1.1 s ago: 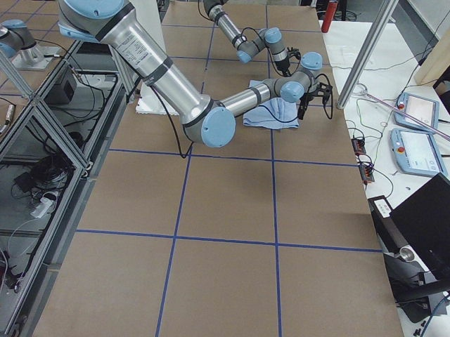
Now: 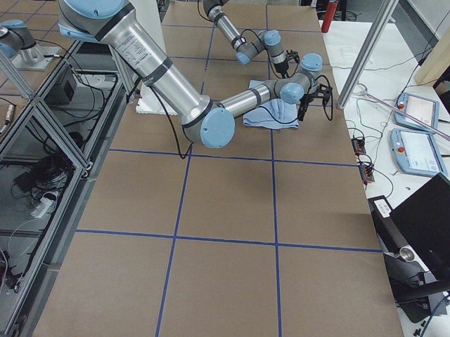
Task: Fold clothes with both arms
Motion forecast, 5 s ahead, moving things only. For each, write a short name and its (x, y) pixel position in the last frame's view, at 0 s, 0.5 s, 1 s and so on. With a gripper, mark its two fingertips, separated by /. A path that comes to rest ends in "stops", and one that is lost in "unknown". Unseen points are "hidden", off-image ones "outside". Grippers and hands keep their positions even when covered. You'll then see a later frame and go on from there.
light blue cloth: (271, 105) (271, 105) (273, 104) (276, 102) (279, 101) stops
robot's left gripper: (288, 87)/(289, 89) (288, 88)/(289, 90) (289, 88)/(289, 88) (300, 79)/(300, 79) (304, 75)/(304, 75) (303, 68)/(307, 74) (297, 49)/(299, 55) (285, 18)/(284, 25) outside/(269, 3) outside/(255, 1) outside/(252, 0)
robot's right gripper: (305, 106)/(301, 120) (305, 107)/(300, 121) (305, 108)/(300, 121) (305, 107)/(300, 121) (305, 108)/(300, 122) (306, 110)/(301, 124) (308, 132)/(307, 148) (304, 168)/(307, 188) (273, 210)/(277, 234) (256, 220)/(260, 246) (250, 222)/(253, 249)

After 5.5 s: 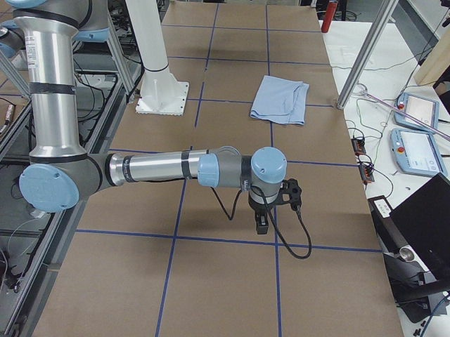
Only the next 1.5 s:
robot's right gripper: (257, 203)/(260, 229) (253, 202)/(255, 227) (251, 214)/(252, 238) (253, 213)/(254, 238)

